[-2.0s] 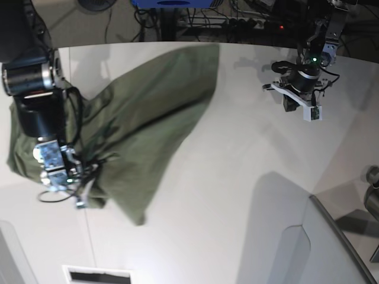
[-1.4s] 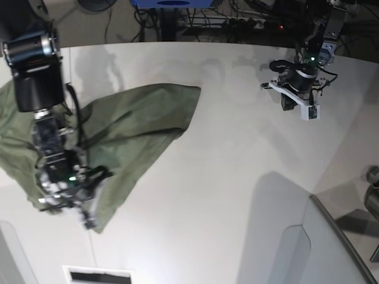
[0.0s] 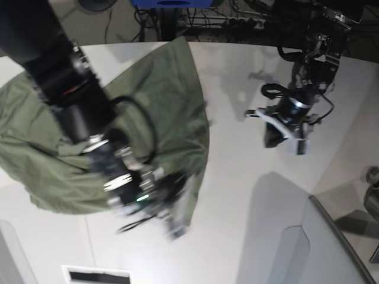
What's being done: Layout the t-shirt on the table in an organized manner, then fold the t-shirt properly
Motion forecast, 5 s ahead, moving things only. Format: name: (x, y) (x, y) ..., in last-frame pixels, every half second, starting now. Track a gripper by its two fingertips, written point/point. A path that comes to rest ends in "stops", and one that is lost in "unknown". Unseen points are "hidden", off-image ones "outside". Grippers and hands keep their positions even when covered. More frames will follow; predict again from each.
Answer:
green t-shirt: (113, 139) (121, 142) (129, 147) (139, 153) (139, 153) (154, 157) (165, 160) (176, 154) (180, 152) (177, 152) (174, 153)
robot's left gripper: (263, 146)/(263, 146) (195, 164)/(195, 164) (226, 184)/(226, 184) (277, 219)/(277, 219) (219, 162)/(219, 162) (258, 178)/(258, 178) (254, 179)/(254, 179) (285, 128)/(285, 128) (281, 139)/(281, 139) (282, 129)/(282, 129) (275, 137)/(275, 137)
robot's right gripper: (173, 204)/(173, 204) (65, 177)/(65, 177) (50, 161)/(49, 161) (52, 139)/(52, 139) (52, 139)/(52, 139) (53, 131)/(53, 131) (53, 128)/(53, 128) (46, 156)/(46, 156) (65, 170)/(65, 170) (43, 186)/(43, 186) (36, 180)/(36, 180)

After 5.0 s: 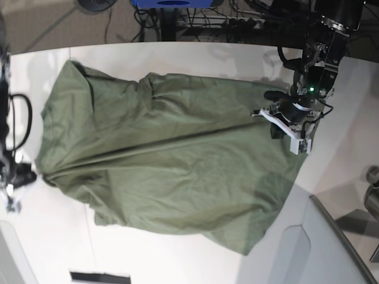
green t-shirt: (174, 153) (174, 153) (172, 155) (162, 159) (154, 160) (154, 160) (154, 160) (153, 159) (151, 154) stops
robot's left gripper: (275, 137)/(275, 137) (278, 139)/(278, 139) (282, 136)/(282, 136) (283, 139)/(283, 139) (279, 135)/(279, 135) (280, 134)/(280, 134) (280, 134)/(280, 134) (288, 133)/(288, 133) (290, 134)/(289, 134) (283, 127)/(283, 127) (266, 115)/(266, 115)
robot's right gripper: (36, 180)/(36, 180) (56, 134)/(56, 134) (56, 127)/(56, 127) (25, 155)/(25, 155) (31, 174)/(30, 174) (69, 161)/(52, 164) (68, 149)/(68, 149) (39, 136)/(38, 136) (47, 69)/(46, 69) (34, 82)/(25, 83) (34, 99)/(34, 99)

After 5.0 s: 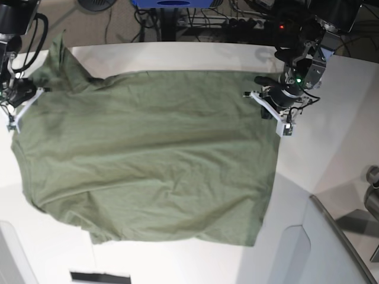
robot's left gripper: (266, 115)/(266, 115) (274, 112)/(274, 112) (264, 121)/(264, 121) (282, 96)/(282, 96) (303, 72)/(302, 73) (309, 59)/(285, 70) (306, 65)/(283, 77) (300, 74)/(279, 88) (287, 82)/(269, 93) (274, 82)/(273, 82) (274, 82)/(273, 82)
robot's right gripper: (34, 99)/(34, 99) (27, 95)/(27, 95) (19, 105)/(19, 105) (50, 94)/(50, 94) (41, 96)/(35, 96) (44, 83)/(31, 83) (46, 93)/(23, 88) (32, 90)/(13, 81) (29, 81)/(11, 71) (31, 91)/(16, 80) (36, 85)/(26, 78)

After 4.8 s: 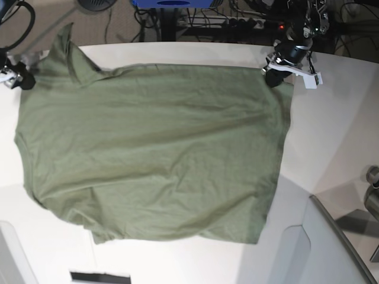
green t-shirt: (153, 148) (153, 148) (153, 147) (151, 152) (150, 162) (150, 167) (150, 167) stops
robot's left gripper: (274, 82)/(274, 82) (274, 82)/(274, 82) (274, 82)/(274, 82) (277, 99)/(276, 99) (277, 125)/(276, 125) (274, 134)/(273, 134) (273, 134)/(273, 134) (275, 139)/(274, 139) (276, 142)/(275, 143) (275, 144)/(275, 144) (294, 150)/(280, 161)
robot's right gripper: (34, 87)/(24, 79) (38, 86)/(29, 79) (38, 82)/(37, 81) (25, 106)/(25, 106) (28, 134)/(27, 133) (32, 138)/(31, 137) (31, 147)/(31, 147) (32, 148)/(32, 147) (39, 154)/(39, 154) (38, 157)/(37, 156) (38, 176)/(24, 164)

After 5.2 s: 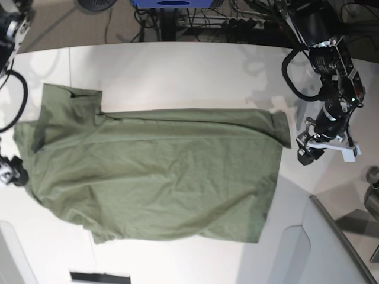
robot's left gripper: (317, 150)/(304, 162) (332, 102)/(316, 110) (324, 100)/(307, 105) (324, 96)/(307, 101) (322, 96)/(306, 101) (321, 92)/(305, 98) (319, 88)/(303, 94) (306, 79)/(297, 82) (275, 101)/(275, 101) (283, 118)/(282, 118) (290, 122)/(290, 122)
robot's right gripper: (27, 184)/(13, 173) (46, 111)/(35, 98) (61, 103)/(55, 96) (64, 103)/(63, 103) (64, 180)/(64, 179) (88, 209)/(80, 206) (71, 235)/(55, 223) (82, 147)/(80, 147) (103, 106)/(103, 106) (111, 105)/(111, 105) (110, 104)/(110, 104)

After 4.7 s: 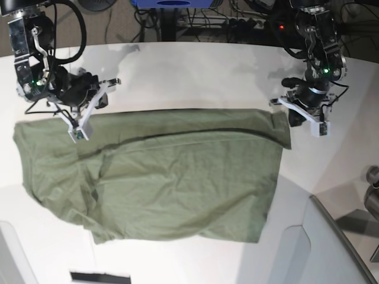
robot's left gripper: (293, 124)/(293, 124) (289, 125)/(289, 125) (284, 120)/(284, 120) (289, 122)/(289, 122) (298, 150)/(298, 150) (285, 133)/(285, 133) (271, 149)/(271, 149) (269, 160)/(268, 160) (293, 124)/(293, 124) (324, 100)/(323, 100) (321, 93)/(320, 93)
robot's right gripper: (111, 105)/(110, 105) (110, 104)/(110, 104) (108, 101)/(108, 101) (108, 103)/(108, 103) (108, 102)/(108, 102) (108, 103)/(108, 103) (108, 103)/(108, 103) (100, 112)/(100, 112) (128, 131)/(128, 131) (138, 145)/(138, 145) (127, 174)/(127, 174)

